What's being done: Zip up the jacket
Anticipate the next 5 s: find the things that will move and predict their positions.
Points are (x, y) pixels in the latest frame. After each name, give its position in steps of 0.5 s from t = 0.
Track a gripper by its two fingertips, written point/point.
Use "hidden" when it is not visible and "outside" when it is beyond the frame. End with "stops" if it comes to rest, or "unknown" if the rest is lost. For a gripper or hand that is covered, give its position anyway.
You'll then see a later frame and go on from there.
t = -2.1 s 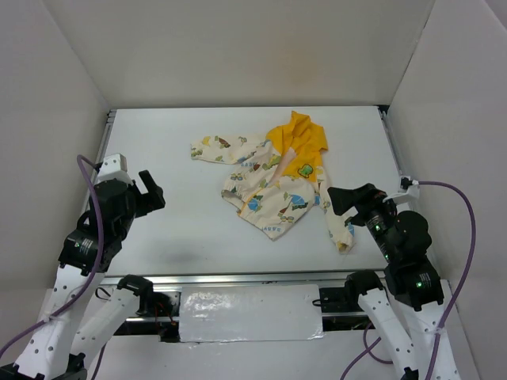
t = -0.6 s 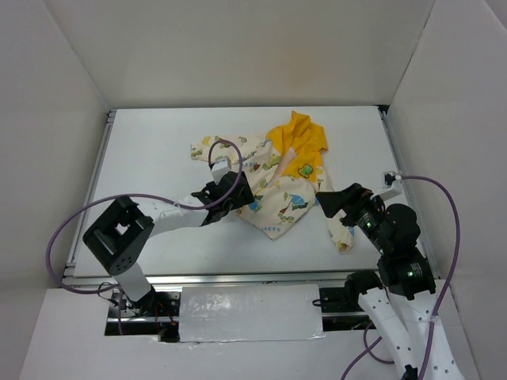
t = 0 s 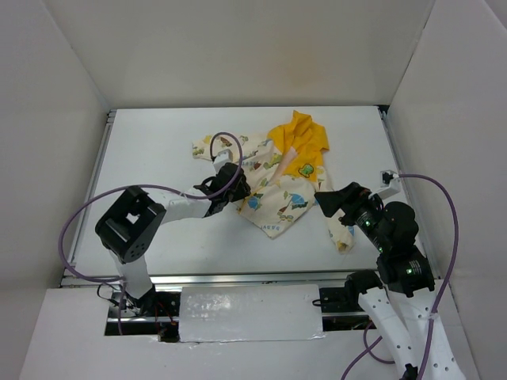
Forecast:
yellow and cream patterned jacket: (280, 177) (278, 178) (270, 185) (263, 190) (262, 191) (261, 192) (261, 193) stops
robot's left gripper: (242, 189)/(249, 187) (238, 181)/(238, 181) (232, 203)/(232, 203) (203, 213)/(204, 213) (193, 207)/(210, 200) (214, 210)/(229, 212) (210, 219)/(220, 222) (220, 212)/(220, 212) (239, 219)/(244, 220) (241, 230)/(243, 231) (247, 229)/(247, 229)
robot's right gripper: (317, 193)/(336, 198) (317, 192)/(336, 198) (315, 194)/(334, 199) (312, 195)/(331, 199) (310, 196)/(329, 200) (306, 197)/(325, 199) (305, 199)/(323, 199) (304, 199)/(322, 199) (284, 205)/(301, 206) (279, 207)/(297, 208) (266, 217)/(282, 220)

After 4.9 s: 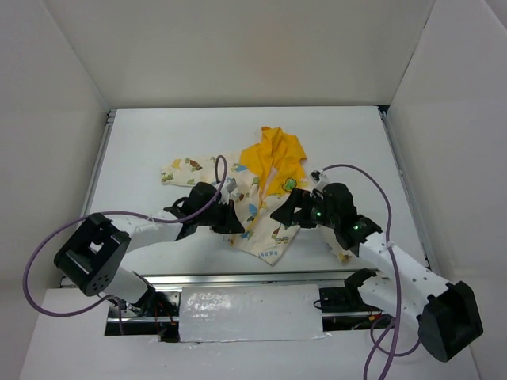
robot's left gripper: (244, 230)/(244, 230) (254, 225)/(254, 225) (253, 225)/(253, 225) (246, 225)/(253, 226) (253, 223)/(259, 225) (257, 226)/(263, 228) (257, 226)/(265, 229) (261, 227)/(264, 228) stops
robot's right gripper: (271, 215)/(289, 217) (254, 215)/(265, 218) (253, 216)/(255, 217) (261, 219)/(261, 219) (264, 221)/(264, 221) (265, 221)/(265, 221) (266, 220)/(266, 220) (263, 222)/(263, 222) (261, 219)/(269, 220) stops

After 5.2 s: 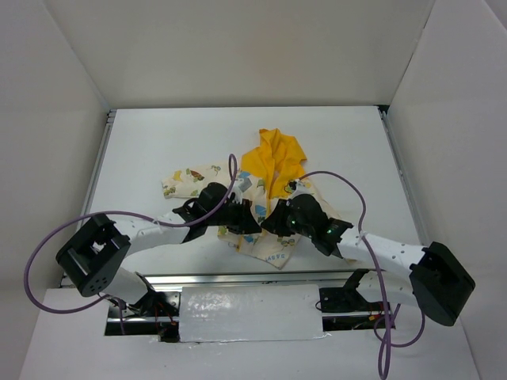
robot's left gripper: (260, 228)/(261, 229) (257, 228)/(263, 229) (257, 228)/(265, 230) (260, 229)/(265, 230) (263, 230)/(263, 230) (230, 216)/(230, 216) (213, 216)/(213, 216) (214, 219)/(214, 219) (215, 220)/(215, 220) (217, 219)/(217, 219) (223, 211)/(223, 211)
robot's right gripper: (262, 224)/(264, 225) (266, 223)/(266, 223) (267, 222)/(267, 222) (266, 222)/(266, 222) (264, 222)/(267, 222) (258, 225)/(269, 226) (239, 240)/(254, 239) (242, 246)/(255, 246) (247, 247)/(248, 247) (248, 237)/(248, 237) (252, 216)/(252, 216)

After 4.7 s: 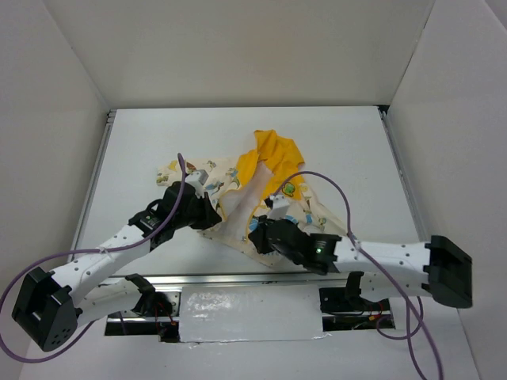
robot's left gripper: (221, 218)/(221, 218) (222, 209)/(222, 209) (223, 207)/(223, 207) (233, 199)/(233, 199) (235, 203)/(235, 203) (235, 211)/(235, 211) (235, 212)/(235, 212) (236, 213)/(236, 213) (236, 215)/(236, 215) (238, 218)/(238, 218) (240, 222)/(240, 222)
robot's right gripper: (251, 235)/(251, 235) (258, 213)/(258, 213) (248, 199)/(248, 199) (247, 212)/(247, 212) stops

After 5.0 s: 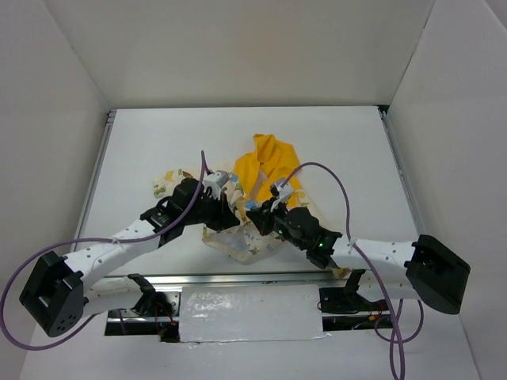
robot's left gripper: (240, 222)/(240, 222) (242, 230)/(242, 230) (247, 234)/(247, 234) (247, 233)/(247, 233) (247, 233)/(247, 233) (247, 233)/(247, 233) (247, 233)/(247, 233) (247, 233)/(247, 233) (249, 233)/(249, 233) (249, 228)/(249, 228) (252, 236)/(252, 236)
robot's right gripper: (248, 211)/(248, 211) (246, 221)/(250, 219) (254, 221)/(267, 218) (251, 242)/(259, 240) (246, 244)/(254, 243) (247, 244)/(252, 243) (247, 240)/(250, 240) (249, 239)/(249, 239) (247, 233)/(247, 233) (252, 222)/(252, 222) (252, 216)/(252, 216)

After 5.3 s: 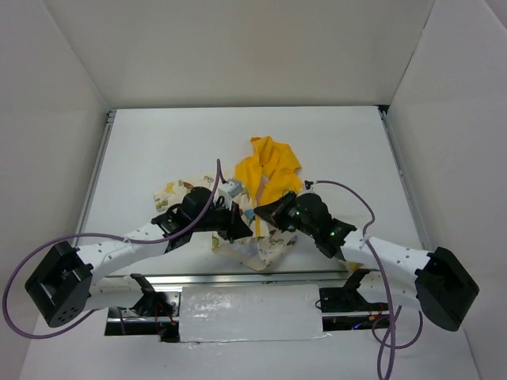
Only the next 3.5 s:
yellow and cream patterned jacket: (259, 207) (257, 208) (254, 204) (250, 186) (246, 168) stops
robot's left gripper: (252, 234)/(252, 234) (246, 249)/(246, 249) (243, 243)/(243, 243) (243, 227)/(243, 227) (219, 233)/(237, 235) (182, 200)/(209, 193) (107, 189)/(132, 170) (91, 207)/(119, 189)
robot's right gripper: (257, 208)/(257, 208) (260, 180)/(260, 180) (259, 146)/(259, 146) (253, 126)/(253, 126) (245, 106)/(251, 110) (259, 90)/(281, 98) (336, 171)/(361, 170) (368, 203)/(397, 206)

